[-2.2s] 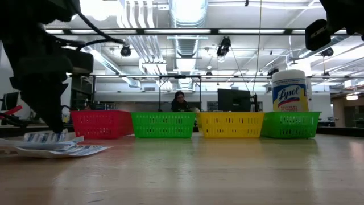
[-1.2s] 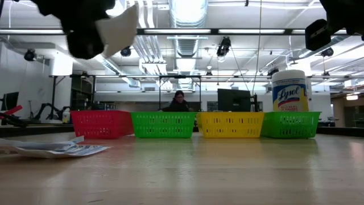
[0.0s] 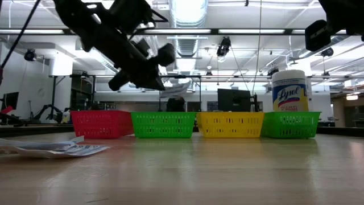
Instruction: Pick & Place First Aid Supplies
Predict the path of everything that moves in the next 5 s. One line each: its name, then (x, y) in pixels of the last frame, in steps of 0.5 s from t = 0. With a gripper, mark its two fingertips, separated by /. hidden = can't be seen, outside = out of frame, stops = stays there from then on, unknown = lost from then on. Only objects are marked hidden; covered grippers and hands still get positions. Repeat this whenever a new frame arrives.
small white and blue packet: (176, 90) (175, 107) hidden hidden hidden hidden hidden hidden hidden hidden hidden
robot's left gripper: (163, 84)/(163, 84) (159, 100)/(159, 100) (157, 107)/(157, 107) (157, 107)/(157, 107) (154, 108)/(161, 107) (164, 89)/(171, 85) (133, 71)/(140, 61) (119, 65)/(122, 53) (131, 65)/(140, 55) (129, 78)/(141, 69) (108, 89)/(120, 89)

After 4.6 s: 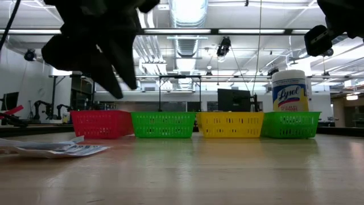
robot's left gripper: (126, 87)/(137, 80) (101, 98)/(113, 99) (81, 112)/(96, 116) (69, 115)/(84, 119) (45, 126)/(60, 133) (52, 120)/(67, 125) (54, 124)/(69, 130) (53, 135)/(67, 142) (48, 128)/(61, 136) (46, 123)/(58, 132) (59, 95)/(61, 103)

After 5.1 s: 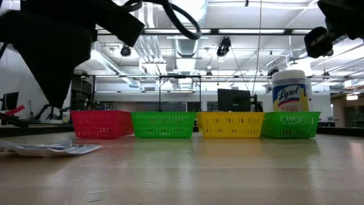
flat blue-printed packet: (32, 146) (32, 146) (32, 146) (32, 146) (32, 146) (32, 146) (32, 146) (32, 147) (35, 141) (66, 105) (141, 65)
curled white gauze packet: (57, 150) (57, 150) (57, 150) (57, 150) (57, 150) (58, 150) (59, 150) (60, 148) (66, 147) (76, 146) (76, 146)
robot's left gripper: (64, 93)/(62, 100) (79, 83)/(73, 88) (68, 88)/(61, 85) (65, 108)/(52, 107) (79, 119)/(67, 120) (74, 135)/(60, 137) (76, 136)/(64, 137) (71, 141)/(62, 142) (57, 137)/(57, 137) (93, 89)/(93, 89) (139, 51)/(139, 51)

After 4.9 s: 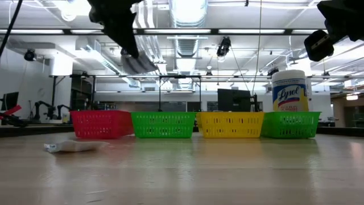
flat blue-printed packet: (138, 63) (150, 73) (162, 83) (169, 99) hidden hidden hidden hidden hidden hidden hidden
robot's left gripper: (136, 53)/(136, 53) (150, 53)/(150, 53) (155, 71)/(155, 71) (156, 89)/(156, 89) (161, 108)/(161, 108) (156, 112)/(156, 112) (157, 111)/(157, 111) (153, 111)/(161, 109) (169, 68)/(177, 63) (147, 35)/(152, 22) (118, 57)/(123, 42)
robot's right gripper: (320, 6)/(320, 6) (320, 6)/(320, 6) (320, 11)/(320, 12) (320, 17)/(320, 17) stops

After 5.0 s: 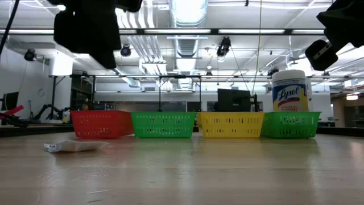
robot's left gripper: (118, 57)/(123, 42) (108, 102)/(115, 93) (103, 103)/(110, 94) (105, 100)/(115, 89) (99, 94)/(108, 91) (92, 108)/(99, 113) (92, 116)/(100, 120) (73, 133)/(79, 141) (70, 137)/(76, 146) (73, 137)/(79, 146) (80, 137)/(85, 146)

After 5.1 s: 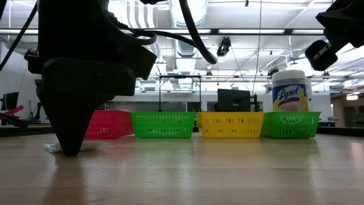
curled white gauze packet: (76, 146) (97, 142) (117, 125) (166, 67) (201, 3) (180, 42) (159, 80) (158, 104) (165, 113) hidden hidden
robot's left gripper: (81, 137)/(85, 145) (96, 138)/(96, 138) (110, 112)/(110, 112) (180, 27)/(180, 27) outside (186, 30)/(186, 30) (160, 68)/(160, 68) (161, 91)/(161, 91) (166, 103)/(166, 103) (168, 108)/(168, 108) (186, 107)/(186, 107)

